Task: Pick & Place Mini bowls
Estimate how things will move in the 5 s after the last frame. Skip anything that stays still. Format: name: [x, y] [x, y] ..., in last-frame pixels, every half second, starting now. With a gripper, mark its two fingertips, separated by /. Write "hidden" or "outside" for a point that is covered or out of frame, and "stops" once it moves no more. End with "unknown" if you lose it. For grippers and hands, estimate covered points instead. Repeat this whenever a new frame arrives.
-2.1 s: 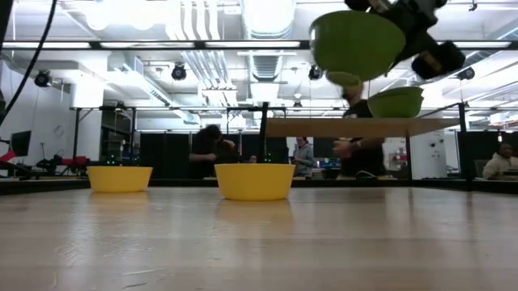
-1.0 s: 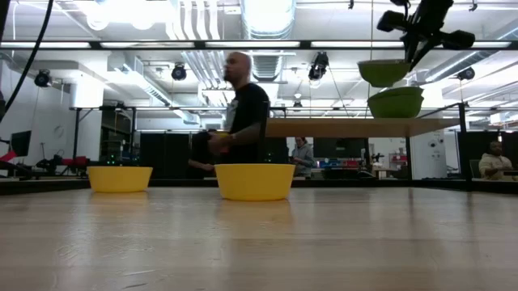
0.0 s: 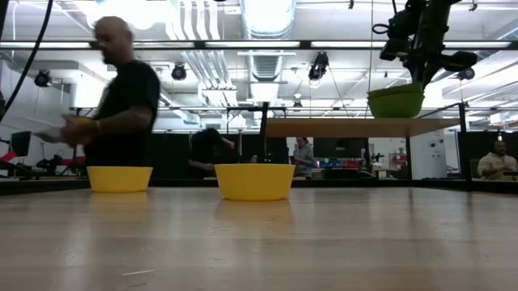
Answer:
yellow bowl: [255, 181] [255, 181] [255, 181] [255, 181] [255, 181] [255, 181] [255, 181] [256, 166] [258, 148] [260, 130] [263, 104]
robot's left gripper: outside outside outside outside outside [237, 22]/[241, 6] [211, 111]/[219, 104] [208, 153]/[219, 148] [211, 176]/[223, 170] [228, 151]/[228, 151] [252, 92]/[252, 92]
robot's right gripper: [416, 93]/[418, 93] [410, 90]/[424, 93] [407, 89]/[422, 92] [411, 90]/[426, 92] [412, 79]/[426, 81] [407, 52]/[420, 57] [383, 27]/[393, 36] [367, 17]/[376, 28] [367, 18]/[376, 28] [361, 10]/[369, 22] [337, 27]/[346, 38]

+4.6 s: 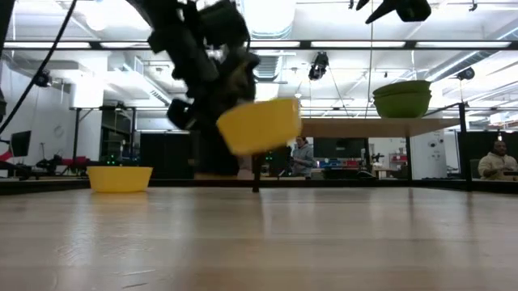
yellow bowl: [261, 126] [264, 99] [267, 71] [263, 71] [260, 70] [259, 57] [262, 55] [290, 75] [301, 88] [307, 98] [312, 108]
robot's left gripper: [236, 136]/[236, 136] [245, 92]/[245, 92] [242, 85]/[242, 85] [237, 84]/[237, 84] [236, 82]/[236, 82] [240, 78]/[244, 73] [237, 25]/[243, 12] outside [209, 3]/outside stops
robot's right gripper: [358, 11]/[366, 23] [329, 33]/[340, 43] [295, 41]/[307, 54] [292, 58]/[304, 69] [295, 58]/[297, 61] [293, 57]/[293, 57] [295, 62]/[295, 62] [316, 76]/[316, 76] [331, 91]/[331, 91] [336, 101]/[336, 101] [335, 105]/[335, 105]

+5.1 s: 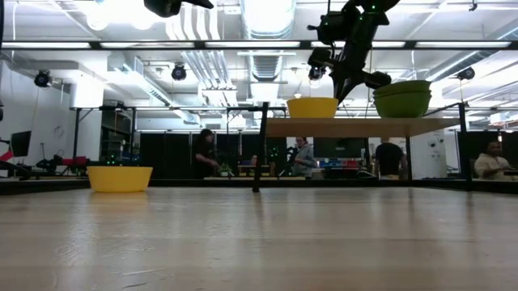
yellow bowl: [120, 179] [120, 179] [120, 179] [120, 179] [120, 179] [113, 179] [105, 179] [137, 127] [196, 40] hidden hidden
robot's left gripper: [208, 4]/outside [208, 4]/outside [188, 27]/[194, 15] [161, 85]/[169, 80] [132, 131]/[140, 130] [121, 158]/[129, 158] [112, 168]/[116, 168] [154, 133]/[154, 133] [190, 7]/[190, 7] outside outside
robot's right gripper: [335, 105]/[335, 105] [332, 104]/[338, 106] [325, 88]/[337, 95] [306, 45]/[317, 56] [291, 2]/[298, 17] outside outside outside/[293, 9] outside/[292, 5] outside outside

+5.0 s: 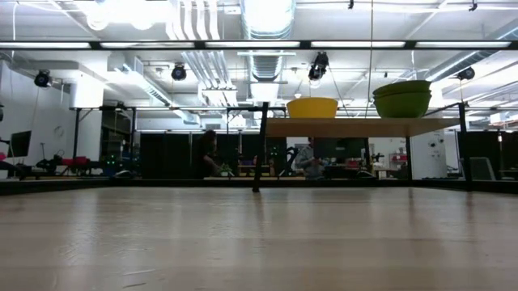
yellow bowl: hidden hidden hidden hidden [241, 32] [299, 63] [312, 58] [306, 77] [312, 90] [315, 101] [317, 104]
robot's right gripper: outside outside outside outside outside [290, 30]/[290, 30] [308, 41]/[308, 41] [298, 67]/[298, 67] [302, 82]/[302, 82] [307, 94]/[307, 94] [305, 93]/[309, 94]

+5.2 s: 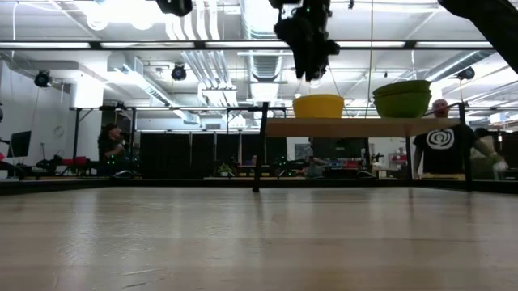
yellow bowl: hidden hidden hidden hidden hidden hidden [20, 125] [130, 78] [217, 35] [208, 23] [210, 12]
robot's left gripper: outside [155, 15]/outside [76, 14]/outside outside outside outside outside [157, 105]/[157, 105] [203, 42]/[203, 42] [193, 29]/[193, 29] [196, 16]/[196, 16]
robot's right gripper: [301, 81]/[308, 83] [281, 40]/[289, 47] [269, 16]/[278, 26] [267, 2]/[275, 14] outside/[274, 10] outside/[274, 10] outside/[275, 10] outside/[277, 8] [255, 1]/[263, 11] outside/[247, 3] [238, 2]/[243, 7]

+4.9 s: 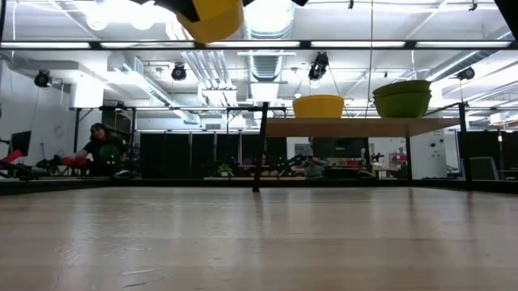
yellow bowl: [210, 14] [212, 7] [245, 27] [287, 56] [307, 76] [312, 94] [312, 102] stops
robot's left gripper: [196, 17]/[196, 17] [195, 7]/[199, 4] outside outside outside outside outside outside outside outside [125, 12]/[125, 12]
robot's right gripper: outside/[244, 8] [243, 13]/[243, 13] [255, 28]/[255, 28] [313, 57]/[313, 57] [326, 73]/[326, 73] [336, 94]/[336, 94] [327, 97]/[335, 99] [310, 70]/[320, 76] [252, 16]/[252, 17] [311, 11]/[311, 12] [351, 42]/[351, 42]

